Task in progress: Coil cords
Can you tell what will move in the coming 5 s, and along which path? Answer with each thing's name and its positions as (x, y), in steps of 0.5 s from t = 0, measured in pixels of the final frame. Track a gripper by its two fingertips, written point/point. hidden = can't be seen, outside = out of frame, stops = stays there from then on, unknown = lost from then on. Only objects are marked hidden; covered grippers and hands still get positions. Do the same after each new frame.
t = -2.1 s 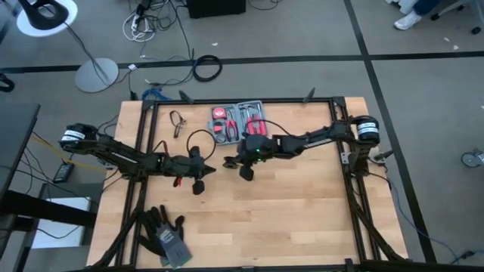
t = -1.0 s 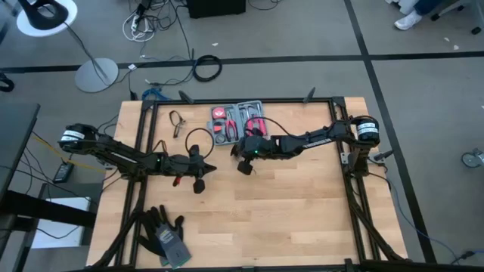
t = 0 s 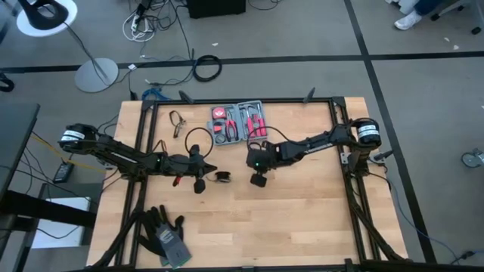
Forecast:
black wire spool: (222, 177) (227, 177) (233, 176) (237, 175) stops
thin black cord: (212, 180) (215, 179) (219, 179) stops
robot's right gripper: (254, 165)/(254, 165) (257, 168)/(257, 168) (263, 179)/(263, 179) stops

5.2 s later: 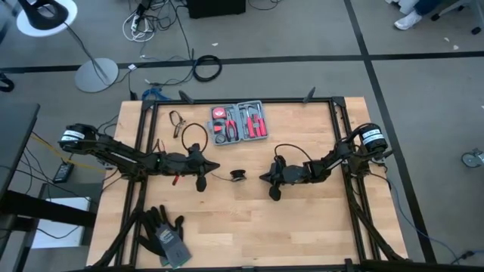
black wire spool: (237, 175) (237, 175) (231, 173) (229, 171) (233, 168) (238, 164) (244, 160) stops
thin black cord: (222, 178) (222, 178) (218, 179) (217, 179) (221, 176) (228, 172) (234, 168) stops
robot's left gripper: (220, 165)/(220, 165) (221, 167)/(221, 167) (220, 175)/(220, 175) (217, 176)/(217, 176) (219, 174)/(220, 178) (227, 162)/(230, 167) (237, 162)/(238, 164) (242, 166)/(242, 166) (239, 166)/(239, 166) (235, 156)/(235, 156) (240, 155)/(241, 156)
robot's right gripper: (260, 178)/(260, 177) (254, 177)/(254, 177) (238, 174)/(238, 174) (237, 169)/(237, 167) (248, 175)/(248, 173) (261, 187)/(261, 186) stops

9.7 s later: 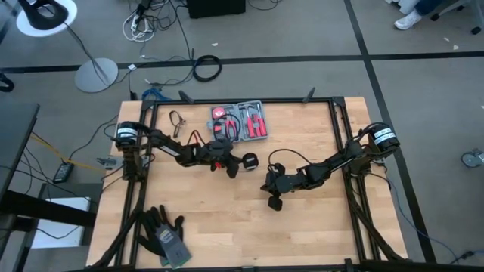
thin black cord: (240, 171) (240, 168) (236, 165) (236, 165) (236, 165) (236, 165) (236, 165) (236, 165) hidden hidden (253, 194)
robot's left gripper: (243, 160)/(243, 160) (242, 159)/(242, 159) (239, 160)/(240, 162) (236, 160)/(237, 162) (237, 156)/(237, 156) (249, 144)/(250, 144) (246, 134)/(249, 141) (246, 141)/(250, 150) (240, 148)/(245, 157) (238, 170)/(243, 179) (232, 182)/(239, 190)
robot's right gripper: (261, 189)/(261, 189) (261, 189)/(261, 189) (261, 189)/(261, 189) (261, 189)/(261, 189) (261, 190)/(261, 190) (262, 191)/(262, 190) (263, 191)/(263, 191) (263, 191)/(263, 191) (264, 193)/(264, 192) (273, 196)/(273, 195) (274, 205)/(274, 204)

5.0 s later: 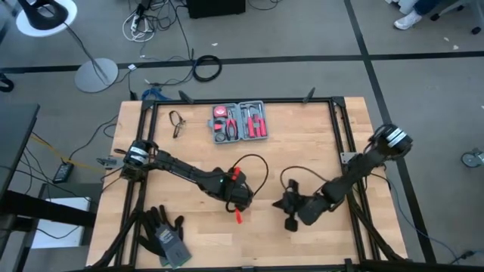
black wire spool: hidden hidden hidden hidden (216, 189) (215, 186) (210, 181) stops
thin black cord: (253, 194) (252, 194) (243, 195) (235, 196) (228, 196) (226, 194) (233, 189) (252, 184) (265, 189) stops
robot's left gripper: (232, 182)/(239, 190) (229, 179)/(238, 186) (219, 180)/(228, 187) (208, 183)/(217, 189) (208, 182)/(216, 187) (208, 179)/(216, 184) (200, 173)/(208, 177) stops
robot's right gripper: (274, 205)/(274, 204) (254, 195)/(254, 192) (250, 193)/(251, 186) (250, 193)/(250, 186) (232, 188)/(231, 181) (227, 178)/(227, 173) (243, 179)/(243, 179) (302, 189)/(302, 188) (264, 192)/(265, 188) (237, 185)/(237, 177) (233, 179)/(234, 172)

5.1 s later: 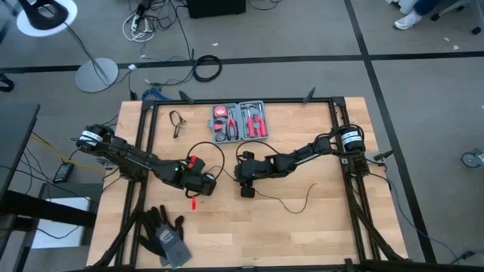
black wire spool: (207, 181) (207, 181) (206, 181) (206, 181) (207, 181) (208, 181) (210, 181) (213, 179) (216, 178) stops
thin black cord: (268, 190) (271, 196) (274, 201) (276, 205) (278, 205) (279, 205) (281, 204) (283, 202) (285, 199) (288, 198) (290, 198)
robot's right gripper: (234, 180)/(234, 173) (244, 184)/(244, 183) (312, 190)/(312, 190) (300, 182)/(300, 180) (237, 182)/(238, 174) (225, 181)/(225, 174) (249, 182)/(249, 182) (308, 184)/(308, 184) (298, 188)/(298, 185) (252, 185)/(252, 178) (236, 171)/(237, 164)

